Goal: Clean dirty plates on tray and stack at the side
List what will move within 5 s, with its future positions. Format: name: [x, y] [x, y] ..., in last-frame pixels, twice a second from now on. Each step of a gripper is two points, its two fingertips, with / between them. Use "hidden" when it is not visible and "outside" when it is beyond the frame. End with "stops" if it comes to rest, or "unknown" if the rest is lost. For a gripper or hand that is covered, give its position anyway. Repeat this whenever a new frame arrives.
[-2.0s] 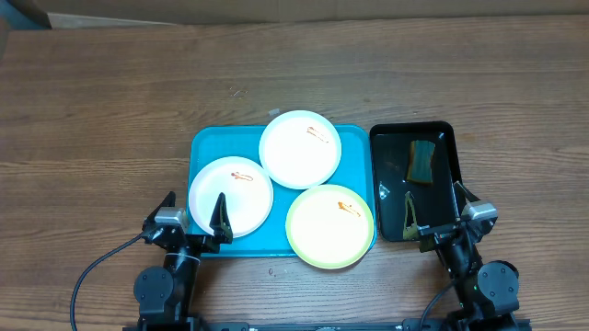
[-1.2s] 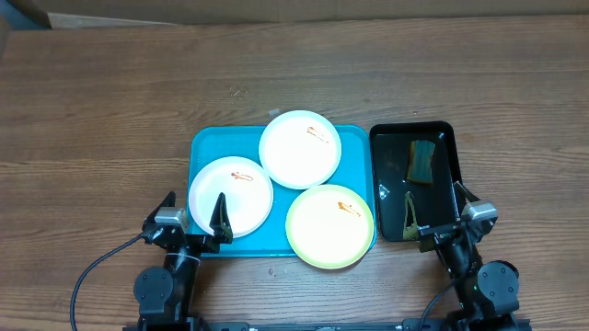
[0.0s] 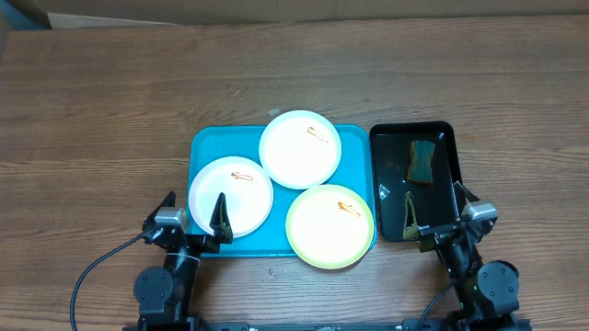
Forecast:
robot's left gripper: [175, 193]/[220, 194] [175, 193]/[220, 194] [175, 193]/[220, 194] [175, 193]/[220, 194] [175, 193]/[220, 194] [175, 193]/[220, 194] [169, 188]/[216, 189] [175, 200]/[226, 207] [202, 188]/[220, 184] [246, 234]/[268, 230] [279, 257]/[301, 255]
robot's right gripper: [405, 188]/[449, 179] [405, 188]/[449, 179] [405, 188]/[449, 179] [405, 188]/[449, 179] [405, 188]/[449, 179] [405, 188]/[449, 179] [410, 187]/[454, 182] [424, 170]/[476, 172] [401, 157]/[447, 160] [394, 163]/[429, 167] [397, 161]/[431, 165]

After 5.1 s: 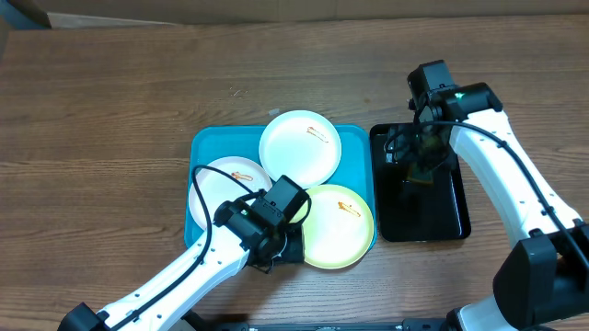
yellow-green plate: [329, 226] [329, 226] [329, 226] [329, 226] [330, 226] [330, 226] [330, 226] [330, 226] [330, 226] [334, 230] [338, 235]
green and yellow sponge: [421, 162] [421, 162] [421, 162] [421, 162] [421, 171] [420, 186] stops
robot's left gripper: [280, 254]/[299, 252] [281, 252]/[298, 249] [288, 244]/[302, 241] [289, 247]/[303, 244] [289, 248]/[305, 244] [286, 249]/[307, 243] [286, 249]/[307, 244] [286, 249]/[307, 244] [287, 249]/[306, 244] [287, 250]/[305, 245] [295, 247]/[295, 247]
robot's right gripper: [396, 156]/[430, 161] [405, 147]/[438, 153] [412, 154]/[444, 162] [411, 161]/[442, 168] [418, 175]/[434, 179] [412, 191]/[437, 198] [414, 184]/[438, 189] [412, 178]/[442, 184] [425, 169]/[428, 169] [413, 181]/[440, 186] [420, 182]/[432, 185]

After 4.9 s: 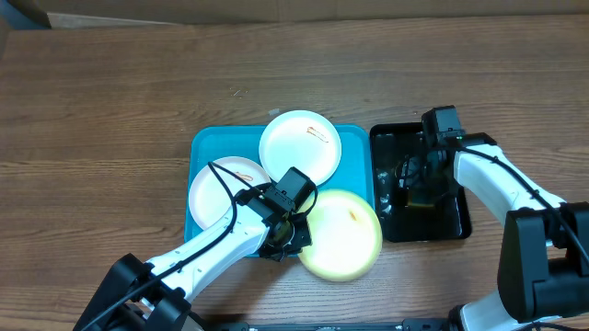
yellow-green plate: [339, 235] [334, 232] [335, 235] [330, 229] [328, 227] [326, 228] [325, 226] [322, 224] [319, 217] [313, 210] [315, 208]
white plate: [300, 149] [300, 149] [300, 149] [300, 149] [300, 149] [300, 149] [299, 148] [298, 145] [295, 139] [290, 132] [289, 131]
green and yellow sponge: [421, 188] [421, 189] [421, 189] [419, 189] [418, 189] [418, 189] [419, 188] [418, 177] [419, 178] [418, 175] [407, 164]
robot's left gripper: [295, 247]/[296, 247] [286, 245]/[298, 241] [292, 245]/[292, 245] [279, 231]/[284, 230] [275, 229]/[289, 227] [282, 233]/[285, 232] [283, 230]/[283, 230] [280, 230]/[280, 230] [274, 219]/[274, 219] [271, 217]/[271, 217] [275, 213]/[275, 213]
robot's right gripper: [413, 178]/[439, 184] [418, 183]/[433, 186] [417, 181]/[432, 184] [410, 178]/[439, 184] [418, 180]/[432, 183] [422, 181]/[427, 182] [423, 182]/[423, 183] [421, 167]/[421, 167] [421, 173]/[421, 173] [424, 167]/[424, 167] [414, 156]/[415, 156]

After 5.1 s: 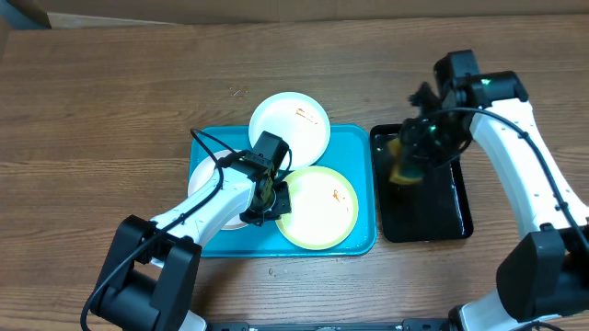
green and yellow sponge: [405, 162] [349, 181] [342, 196] [340, 197] [329, 196] [330, 185] [333, 190] [330, 209] [327, 199] [329, 198] [328, 194]
robot's right gripper: [401, 157]/[402, 157] [354, 178]/[354, 178] [355, 191]/[355, 191] [353, 191]/[353, 191] [339, 210]/[339, 210] [343, 165]/[343, 165] [329, 192]/[329, 192] [335, 207]/[335, 207] [336, 188]/[336, 188] [332, 168]/[333, 168] [339, 199]/[339, 199]

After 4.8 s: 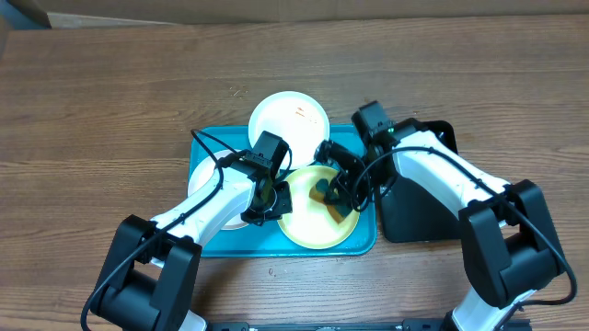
green and yellow sponge: [330, 200] [323, 182] [338, 164] [399, 156] [420, 172] [420, 177] [418, 178] [417, 175] [417, 174] [416, 171] [415, 169]
robot's right gripper: [336, 192]/[336, 192] [337, 182]/[337, 182] [326, 151]/[326, 151] [414, 149]/[414, 149] [410, 163]/[436, 163] [410, 172]/[435, 172] [411, 181]/[430, 181] [406, 163]/[432, 162] [417, 157]/[423, 157] [403, 136]/[435, 137] [444, 133]/[479, 145]

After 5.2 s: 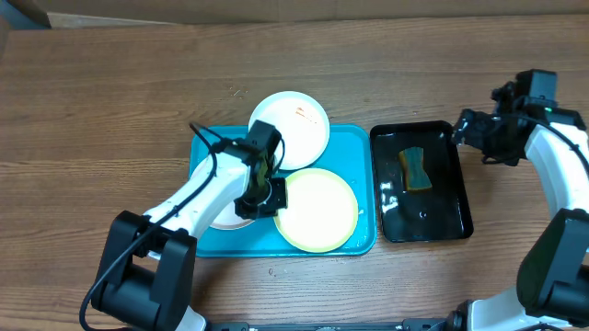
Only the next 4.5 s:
yellow-green plate: [316, 210] [321, 167] [378, 126] [422, 146] [400, 147] [289, 97] [139, 114] [136, 129] stops
robot's left gripper: [275, 214]/[275, 214] [276, 163]/[277, 163] [338, 117]/[339, 117] [393, 139]/[394, 139] [389, 144]/[389, 144] [217, 87]/[218, 87] [99, 144]/[100, 144] [100, 156]/[116, 143] [155, 117]/[165, 110] [242, 122]/[259, 120]
robot's right gripper: [455, 134]/[491, 148] [475, 130]/[512, 149] [502, 130]/[538, 154] stops

